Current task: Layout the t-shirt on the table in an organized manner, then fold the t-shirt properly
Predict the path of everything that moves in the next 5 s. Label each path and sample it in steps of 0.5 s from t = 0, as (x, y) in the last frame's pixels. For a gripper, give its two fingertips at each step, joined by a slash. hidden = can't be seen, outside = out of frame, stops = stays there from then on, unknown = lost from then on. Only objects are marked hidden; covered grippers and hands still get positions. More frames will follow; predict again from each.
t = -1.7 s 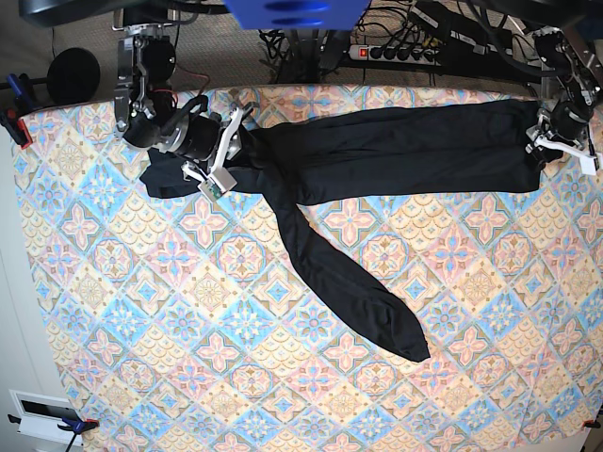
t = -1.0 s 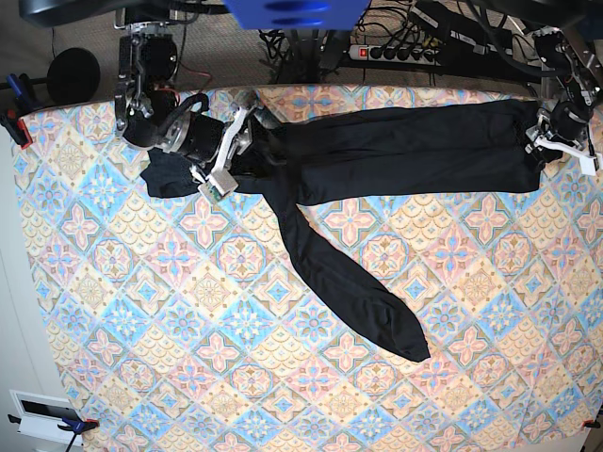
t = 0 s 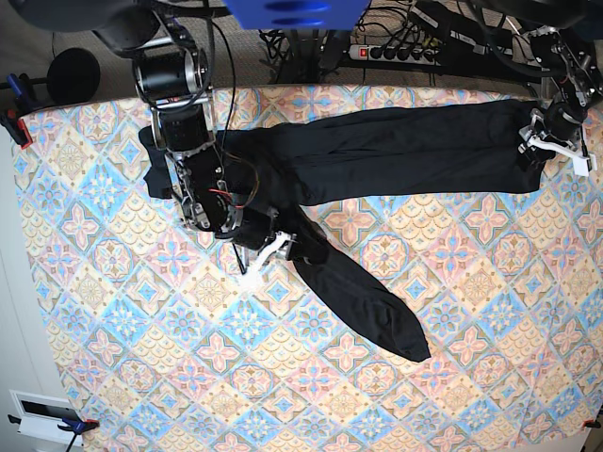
black t-shirt: (359, 181) (359, 181) (359, 181) (359, 181) (359, 181) (360, 180) (361, 177) (361, 173) stops
robot's right gripper: (328, 247)/(316, 245) (323, 261)/(309, 260) (280, 261)/(261, 262) (308, 257)/(289, 259) (305, 256)/(296, 257) (315, 253)/(314, 254) (340, 203)/(339, 203) (388, 156)/(387, 157) (390, 187)/(389, 188) (408, 170)/(407, 170) (430, 146)/(414, 164)

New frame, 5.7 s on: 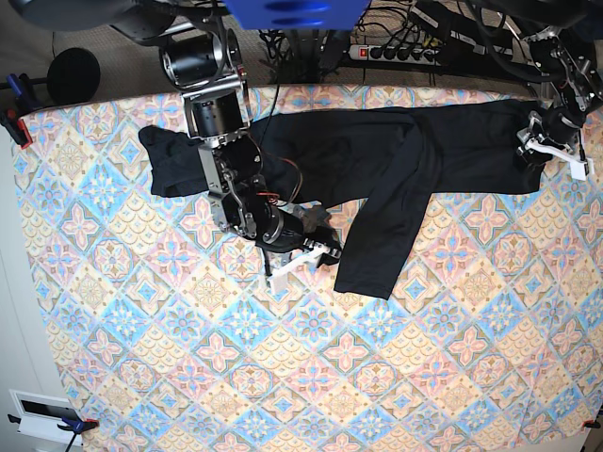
black t-shirt: (362, 169) (362, 169) (362, 169) (362, 169) (359, 157) stops
robot's left gripper: (533, 158)/(516, 167) (533, 159)/(516, 167) (533, 159)/(516, 167) (533, 159)/(516, 167) (534, 163)/(517, 172) (535, 160)/(518, 169) (527, 157)/(510, 166) (524, 157)/(507, 166) (524, 158)/(507, 167) (565, 144)/(544, 151) (507, 176)/(480, 167)
robot's right gripper: (340, 252)/(325, 246) (340, 254)/(326, 247) (368, 236)/(352, 234) (360, 234)/(359, 234) (452, 182)/(452, 182) (494, 157)/(494, 158) (515, 195)/(515, 195) (527, 168)/(519, 180) (548, 153)/(532, 184) (412, 238)/(392, 248) (315, 256)/(296, 257)

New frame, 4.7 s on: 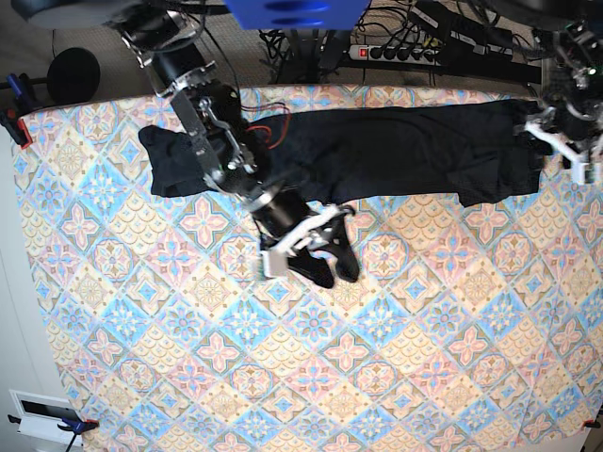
robot's left gripper: (559, 160)/(533, 161) (493, 184)/(467, 172) (489, 177)/(471, 169) (490, 173)/(467, 162) (480, 173)/(478, 172) (488, 151)/(488, 151) (515, 130)/(514, 130) (541, 140)/(519, 135) (583, 101)/(573, 114) (586, 146)/(574, 158) (532, 152)/(519, 163)
robot's right gripper: (361, 270)/(340, 276) (315, 257)/(296, 258) (314, 258)/(295, 258) (314, 257)/(295, 258) (314, 257)/(295, 258) (313, 257)/(294, 257) (311, 250)/(292, 250) (310, 251)/(292, 250) (275, 259)/(256, 258) stops

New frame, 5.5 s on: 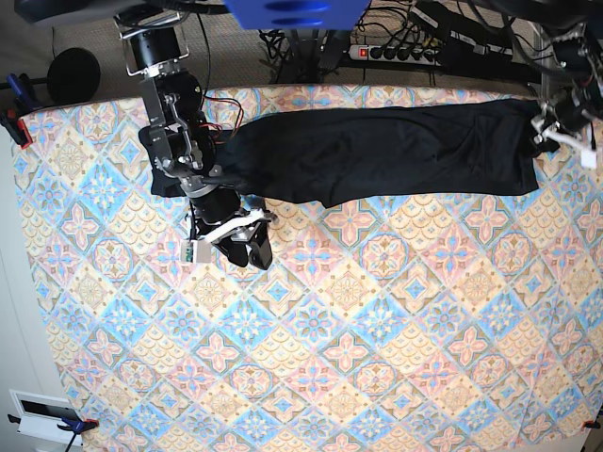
black t-shirt: (355, 155) (355, 154) (355, 154) (354, 155) (347, 156) (341, 158) (329, 160) (301, 162) (293, 161) stops
robot's left gripper: (533, 135)/(519, 145) (535, 126)/(520, 137) (536, 142)/(517, 152) (523, 143)/(505, 152) (508, 140)/(489, 147) (496, 146)/(494, 147) (442, 177)/(439, 176) (347, 209)/(344, 206) (305, 181)/(303, 178) (309, 179)/(290, 155) (366, 208)/(351, 197)
robot's right gripper: (271, 259)/(253, 257) (272, 253)/(254, 251) (271, 253)/(253, 251) (271, 253)/(253, 251) (271, 253)/(253, 251) (212, 270)/(195, 263) (143, 241)/(129, 231) (134, 234)/(121, 223) (134, 234)/(121, 224) (133, 239)/(120, 229) (135, 235)/(122, 224)

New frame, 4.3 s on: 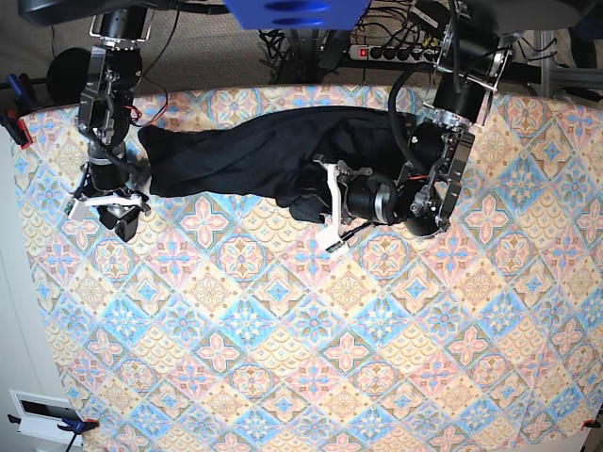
robot's left gripper: (304, 183)/(300, 179) (335, 214)/(314, 190) (370, 173)/(369, 173) (321, 168)/(320, 167) (258, 169)/(258, 169) (322, 182)/(322, 182) (327, 180)/(326, 180) (330, 166)/(330, 166) (330, 163)/(330, 163) (330, 163)/(330, 163) (335, 163)/(335, 163)
robot's right gripper: (134, 235)/(121, 225) (134, 235)/(121, 224) (137, 235)/(124, 224) (137, 235)/(124, 224) (137, 235)/(124, 224) (140, 217)/(125, 207) (113, 190)/(98, 179) (150, 161)/(133, 156) (171, 164)/(154, 158) (173, 155)/(172, 154) (174, 174)/(174, 174)

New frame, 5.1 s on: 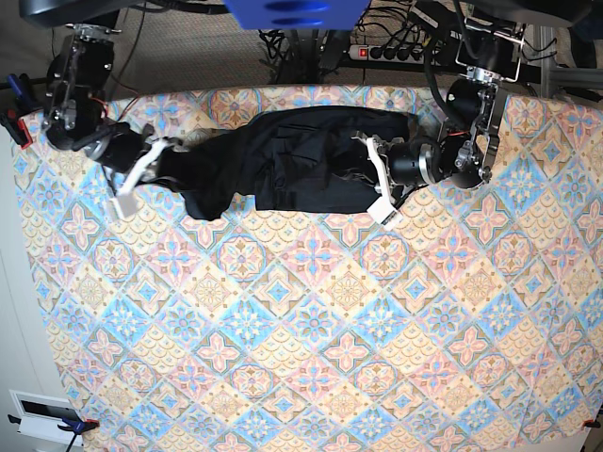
black t-shirt: (305, 162) (324, 159) (336, 157) (342, 159) (349, 163) (348, 161) (347, 160) (347, 160) (347, 160) (347, 160) (351, 156)
robot's left gripper: (335, 163)/(335, 163) (365, 176)/(365, 176) (360, 165)/(360, 165) (351, 171)/(351, 170) (389, 210)/(389, 210) (469, 190)/(469, 189) (470, 187)/(470, 187) (469, 183)/(469, 183) (468, 178)/(468, 178) stops
robot's right gripper: (193, 178)/(192, 178) (300, 116)/(299, 116) (330, 156)/(329, 157) (346, 172)/(346, 173) (380, 171)/(379, 172) (395, 146)/(395, 146) (401, 133)/(398, 137) (443, 144)/(432, 167) (352, 223)/(352, 223) (274, 221)/(274, 221) (302, 159)/(301, 159)

